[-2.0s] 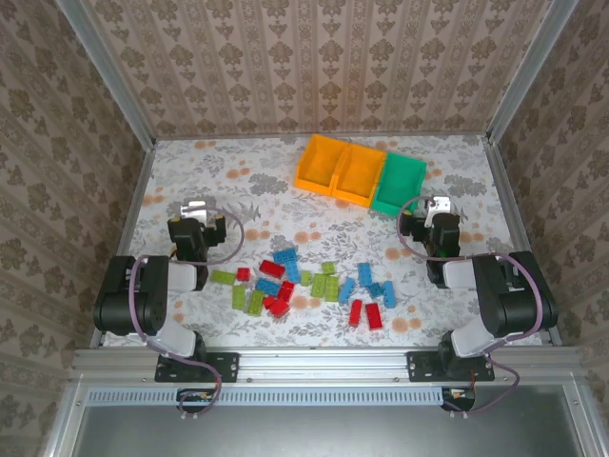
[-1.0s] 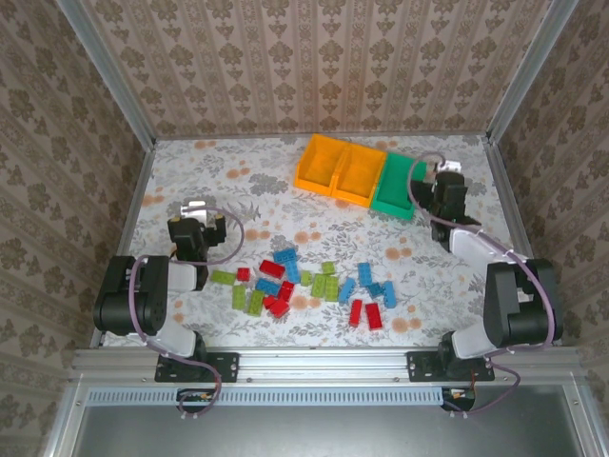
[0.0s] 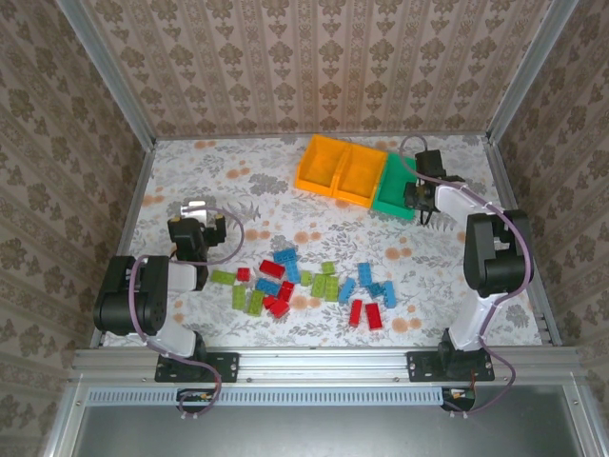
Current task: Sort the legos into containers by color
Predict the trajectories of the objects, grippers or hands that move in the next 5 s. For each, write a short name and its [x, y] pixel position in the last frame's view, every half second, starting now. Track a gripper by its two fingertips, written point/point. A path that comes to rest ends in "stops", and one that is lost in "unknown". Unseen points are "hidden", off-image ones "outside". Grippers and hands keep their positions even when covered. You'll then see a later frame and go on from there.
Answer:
orange bin: [322, 166] [286, 195] [276, 204] [276, 204] [276, 204] [276, 204] [276, 204] [275, 204] [275, 202] [274, 199] [273, 196]
orange bin: [360, 175] [328, 194] [319, 201] [319, 201] [319, 201] [319, 201] [319, 201] [318, 201] [317, 200] stops
green bin: [399, 186] [371, 193] [362, 198] stops
long blue brick: [364, 274] [364, 274] [364, 274] [364, 274] [365, 274] [367, 274] hidden [359, 205] stops
robot's left gripper: [181, 219]/[215, 217] [181, 219]/[214, 217] [202, 201]/[239, 199] [209, 252]/[244, 247] [221, 259]/[256, 259] [225, 260]/[260, 262] [227, 261]/[262, 264] [263, 263]/[294, 278] [322, 267]/[344, 288] [342, 274]/[358, 291] [344, 280]/[357, 294]
robot's right gripper: [412, 200]/[419, 201] [390, 204]/[394, 204] [371, 210]/[394, 208] [368, 226]/[394, 225] [355, 268]/[377, 266] [361, 269]/[371, 268] [358, 218]/[368, 218] [355, 190]/[365, 189] [349, 189]/[374, 188] [379, 215]/[408, 217] [396, 234]/[425, 238]

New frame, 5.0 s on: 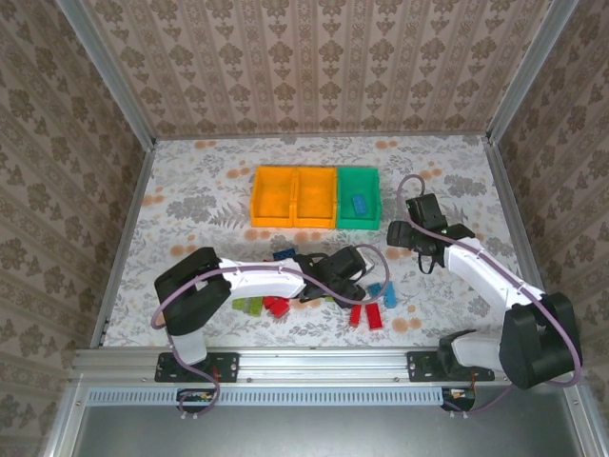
long blue brick: [388, 294] [388, 294] [388, 294] [389, 297] [391, 299] [392, 302] [397, 300] [392, 279] [382, 245] [370, 207] [367, 199]
robot's left gripper: [344, 280]/[357, 294] [350, 282]/[354, 287] [348, 263]/[353, 267] [353, 219]/[360, 224] [339, 235]/[356, 246] [338, 238]/[355, 249] [338, 239]/[356, 250] [336, 240]/[353, 252] [335, 245]/[354, 255] [335, 252]/[355, 259] [341, 255]/[352, 259]
robot's right gripper: [396, 234]/[425, 239] [395, 245]/[423, 251] [390, 256]/[418, 262] [386, 264]/[412, 270] [384, 288]/[402, 292] [387, 291]/[402, 294] [391, 290]/[399, 292] [390, 278]/[397, 280] [366, 195]/[374, 196] [364, 188]/[374, 190] [363, 182]/[390, 187]

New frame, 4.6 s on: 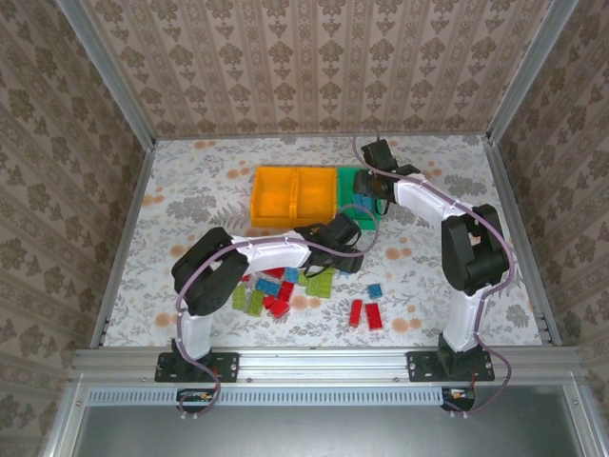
long blue brick: [358, 204] [357, 204] [356, 205] [356, 205] [356, 205] [356, 205] hidden hidden [347, 194] stops
long blue brick: [345, 264] [351, 264] [355, 265] [355, 265] [354, 264] [353, 263] hidden hidden [357, 207] stops
robot's left gripper: [335, 254]/[355, 261] [343, 255]/[351, 257] [341, 250]/[351, 253] [350, 249]/[367, 254] [344, 259]/[361, 263] [349, 256]/[358, 258] [344, 206]/[353, 207] [347, 181]/[354, 183] [345, 180]/[363, 183] [324, 176]/[354, 182] [293, 209]/[324, 215]
robot's right gripper: [361, 185]/[377, 187] [368, 184]/[396, 189] [393, 224]/[423, 230] [406, 243]/[437, 253] [412, 244]/[441, 256] [409, 248]/[437, 260] [387, 266]/[414, 272] [372, 281]/[398, 285] [368, 291]/[395, 294] [364, 288]/[391, 290] [363, 291]/[385, 291]

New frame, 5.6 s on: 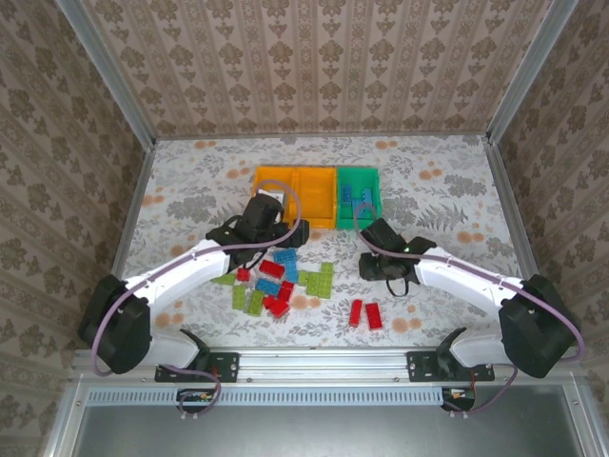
small green brick: [327, 268] [327, 268] [327, 268] hidden hidden hidden hidden hidden hidden hidden [269, 209]
robot's left gripper: [269, 224]/[302, 227] [265, 239]/[298, 243] [289, 255]/[321, 267] [308, 258]/[337, 270] [323, 262]/[343, 269] [324, 265]/[339, 271] [325, 264]/[335, 267] [295, 209]/[306, 211] [265, 191]/[276, 191] [264, 189]/[279, 188] [255, 186]/[285, 185]
robot's right gripper: [366, 268]/[375, 268] [364, 208]/[373, 208] [352, 196]/[372, 198] [361, 205]/[389, 208] [381, 219]/[410, 224] [387, 219]/[417, 225] [387, 221]/[416, 226] [358, 249]/[386, 245] [332, 284]/[352, 259] [330, 295]/[344, 267] [331, 300]/[344, 272]

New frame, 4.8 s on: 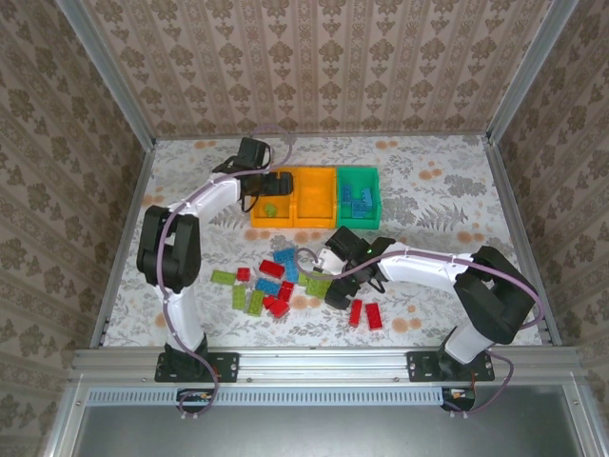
long green brick: [324, 287] [324, 287] hidden hidden hidden hidden hidden hidden hidden [273, 194] [273, 194]
robot's left gripper: [260, 187]/[286, 186] [249, 192]/[280, 191] [244, 211]/[275, 209] [235, 214]/[266, 210] [228, 221]/[259, 216] [223, 227]/[254, 222] [220, 240]/[251, 234] [218, 242]/[250, 237] [218, 244]/[250, 238] [217, 245]/[249, 241] [222, 246]/[254, 244]
robot's right gripper: [332, 298]/[345, 270] [331, 304]/[343, 275] [325, 300]/[335, 271] [323, 299]/[331, 273] [327, 296]/[332, 277] [313, 264]/[323, 246] [278, 195]/[295, 188] [270, 189]/[289, 186] [270, 196]/[298, 192] [329, 245]/[360, 243] [341, 298]/[369, 297]

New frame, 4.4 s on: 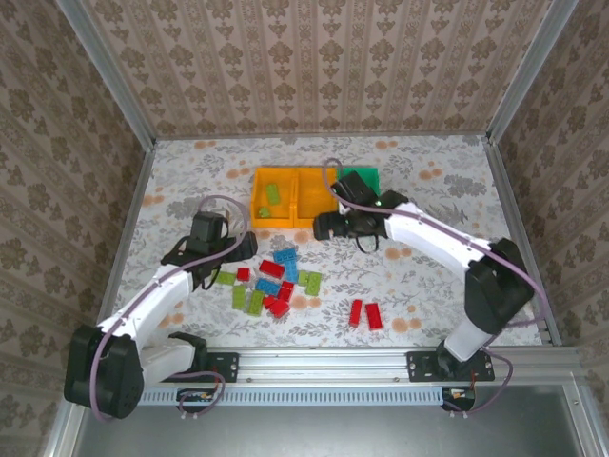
long red brick: [356, 312] [356, 312] [356, 312] [356, 312] hidden hidden [314, 202] [314, 204] stops
long red brick: [374, 316] [374, 316] [374, 316] [374, 316] [374, 316] [374, 316] [374, 316] [374, 316] [374, 316] [378, 316] [343, 241]
robot's left gripper: [217, 246]/[249, 241] [222, 246]/[254, 243] [221, 249]/[254, 246] [220, 250]/[252, 247] [219, 251]/[252, 249] [219, 254]/[252, 253] [225, 259]/[257, 260] stops
robot's right gripper: [320, 231]/[350, 228] [340, 292]/[369, 290] [345, 313]/[369, 313] [345, 315]/[362, 315] [338, 301]/[345, 300] [324, 233]/[331, 234] [307, 197]/[316, 198] [304, 206]/[329, 207] [360, 290]/[387, 287] [371, 312]/[381, 311] [338, 241]/[347, 241]

